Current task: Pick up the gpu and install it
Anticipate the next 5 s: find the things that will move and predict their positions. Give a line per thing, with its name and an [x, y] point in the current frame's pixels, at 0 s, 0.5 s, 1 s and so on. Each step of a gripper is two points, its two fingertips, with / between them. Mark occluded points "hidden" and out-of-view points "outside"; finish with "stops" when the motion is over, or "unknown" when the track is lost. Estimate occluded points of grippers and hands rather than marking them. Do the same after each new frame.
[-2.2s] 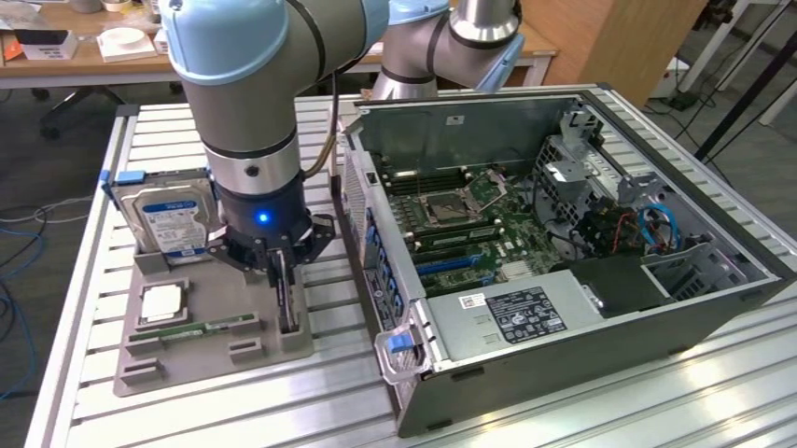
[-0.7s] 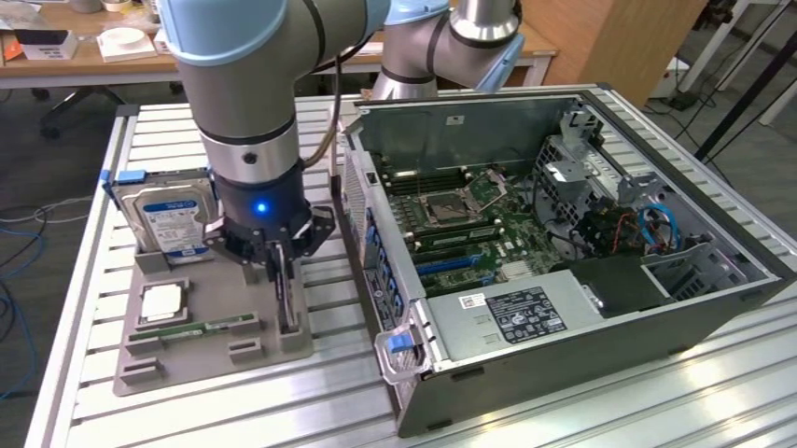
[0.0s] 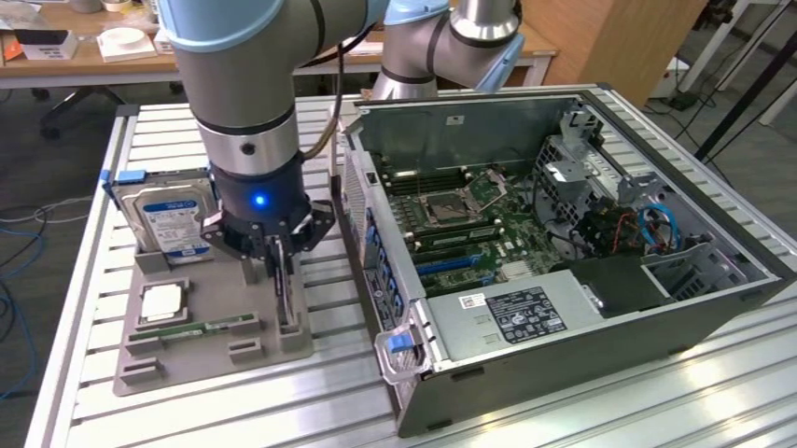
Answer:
graphics card: [281, 274] [281, 271] [281, 269] [280, 266] [280, 264] [279, 262] [279, 260] [279, 258] [278, 255] stops
gripper: [289, 271]/[275, 272] [289, 268]/[274, 270] [288, 266]/[274, 268] [288, 263]/[273, 265] [288, 261]/[273, 263] [287, 259]/[272, 261] [287, 257]/[272, 259] [287, 254]/[272, 256] [286, 252]/[271, 254] [286, 249]/[271, 251] [285, 245]/[270, 247]

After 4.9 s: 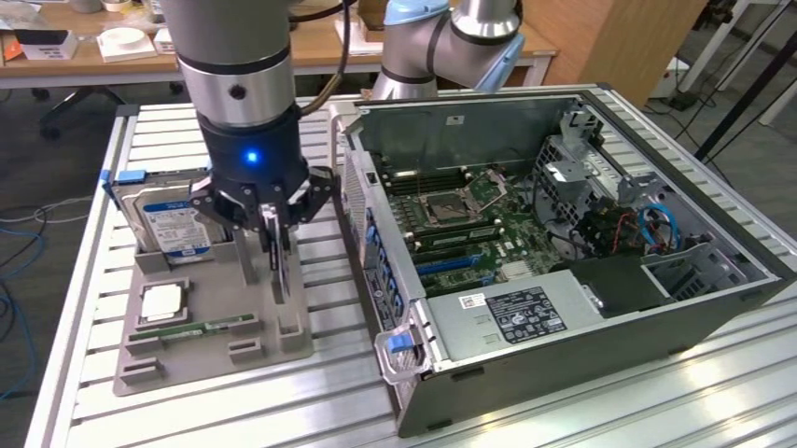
graphics card: [278, 250] [277, 247] [276, 243] [275, 239] [275, 237] [275, 235] [274, 234] [274, 232] [274, 229] [273, 226] [272, 222]
gripper: [286, 246]/[270, 248] [285, 242]/[269, 244] [284, 239]/[269, 241] [284, 236]/[268, 238] [283, 232]/[267, 234] [283, 228]/[267, 230] [283, 228]/[267, 230] [283, 228]/[267, 230] [283, 227]/[267, 229] stops

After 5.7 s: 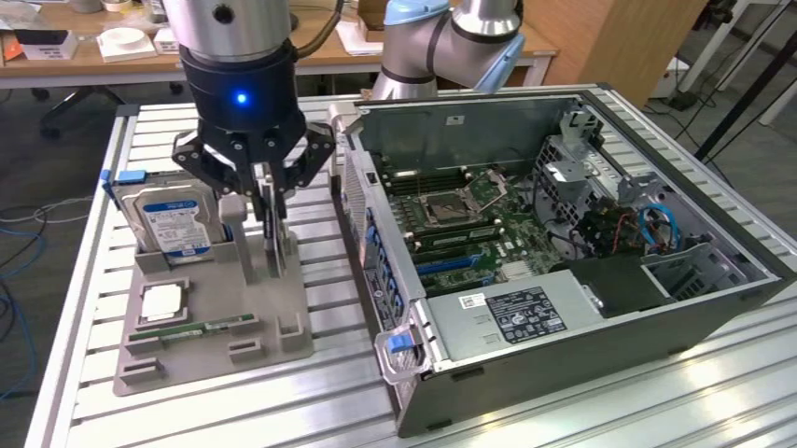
graphics card: [271, 218] [271, 215] [271, 212] [271, 210] [270, 209] [270, 207] [270, 206] [269, 204] [269, 203] [269, 198] [268, 194]
gripper: [281, 216]/[264, 218] [280, 213]/[264, 215] [280, 211]/[263, 212] [280, 209]/[263, 211] [280, 207]/[263, 209] [279, 206]/[262, 207] [279, 204]/[262, 206] [279, 202]/[262, 204] [279, 201]/[262, 202] [278, 198]/[261, 199] [278, 194]/[260, 195]

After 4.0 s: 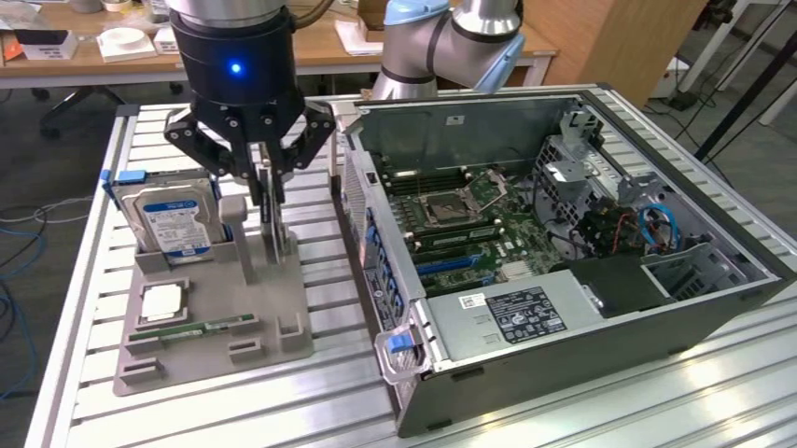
graphics card: [269, 203] [269, 198] [268, 194] [268, 190] [267, 186] [266, 182] [265, 177] [264, 171] [264, 166] [263, 161] [261, 158]
gripper: [279, 201]/[262, 202] [278, 198]/[261, 199] [278, 194]/[260, 195] [277, 189]/[259, 191] [276, 185]/[259, 186] [276, 181]/[258, 182] [275, 176]/[257, 177] [274, 171]/[256, 172] [274, 166]/[255, 167] [273, 161]/[254, 163] [273, 159]/[254, 160]

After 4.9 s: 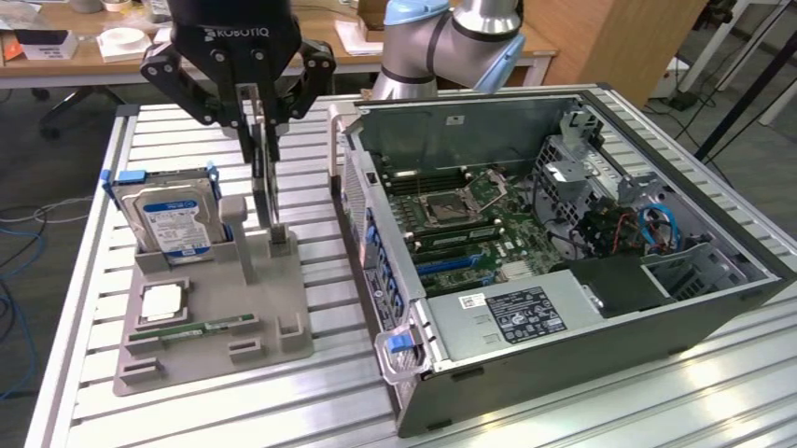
graphics card: [261, 158] [261, 157] [262, 157] [263, 157] [269, 156] [274, 155] [278, 154] stops
gripper: [273, 159]/[254, 160] [273, 159]/[254, 160] [272, 158]/[253, 159] [273, 158]/[254, 159] [279, 157]/[260, 159] [285, 157]/[266, 158] [288, 156]/[269, 158] stops

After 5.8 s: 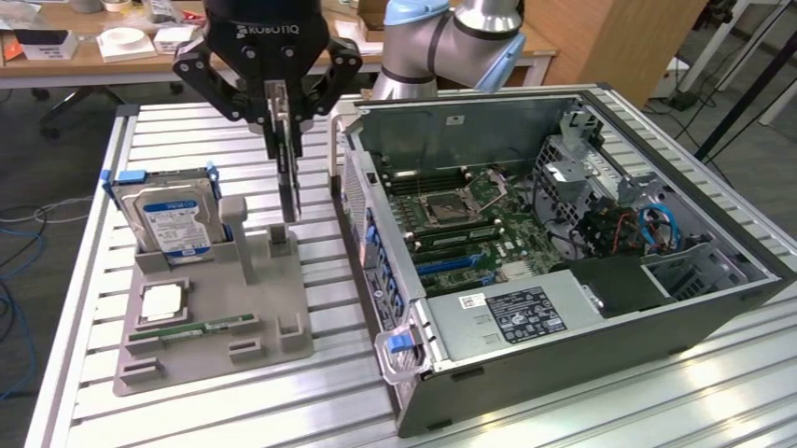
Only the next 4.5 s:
graphics card: [285, 153] [288, 153] [291, 153] [293, 152] [296, 152] [298, 152] [300, 152] [302, 152] stops
gripper: [295, 155]/[277, 156] [298, 155]/[280, 156] [301, 154]/[283, 156] [304, 154]/[285, 155] [306, 154]/[288, 155] [308, 154]/[290, 155] [310, 153]/[292, 155] stops

